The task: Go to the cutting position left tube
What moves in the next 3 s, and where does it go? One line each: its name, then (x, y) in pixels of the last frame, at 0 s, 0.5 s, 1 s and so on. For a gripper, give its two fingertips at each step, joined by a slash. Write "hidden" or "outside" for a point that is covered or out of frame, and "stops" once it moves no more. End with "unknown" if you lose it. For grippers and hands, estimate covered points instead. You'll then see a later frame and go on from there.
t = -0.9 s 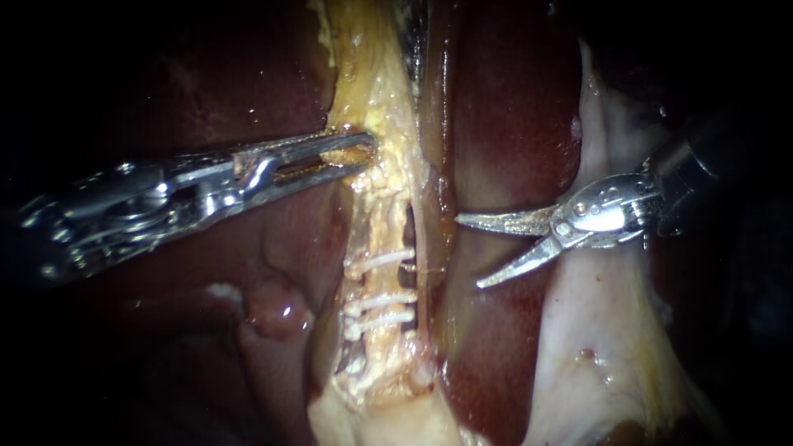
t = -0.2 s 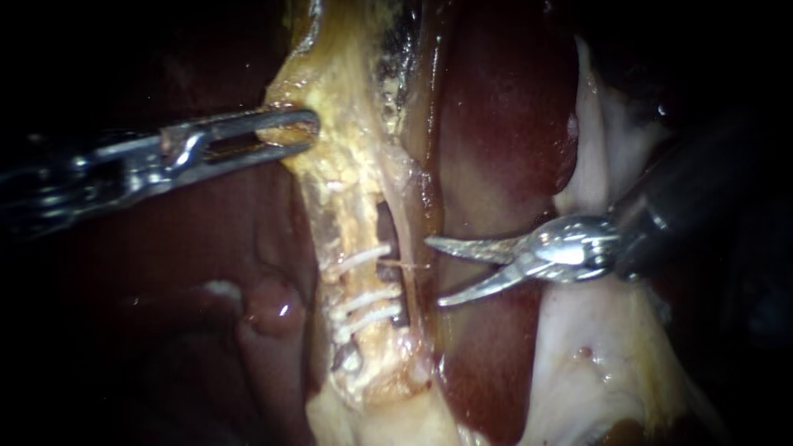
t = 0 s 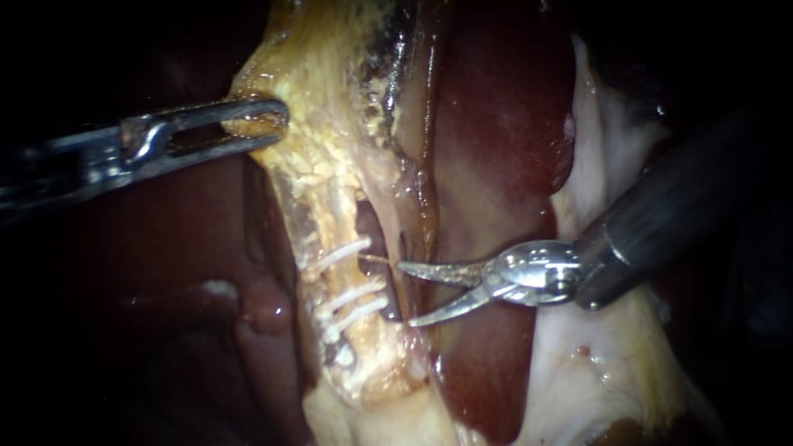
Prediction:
left gripper: (286, 108)/(279, 139) (268, 118)/(264, 147) (271, 123)/(268, 151) (274, 124)/(271, 152) (279, 124)/(275, 154) (281, 118)/(277, 150) (285, 116)/(280, 149)
right gripper: (399, 265)/(411, 323) (357, 258)/(368, 313) (351, 266)/(351, 315) (347, 271)/(332, 322) (310, 285)/(309, 339) (283, 299)/(310, 348) (269, 295)/(291, 338)

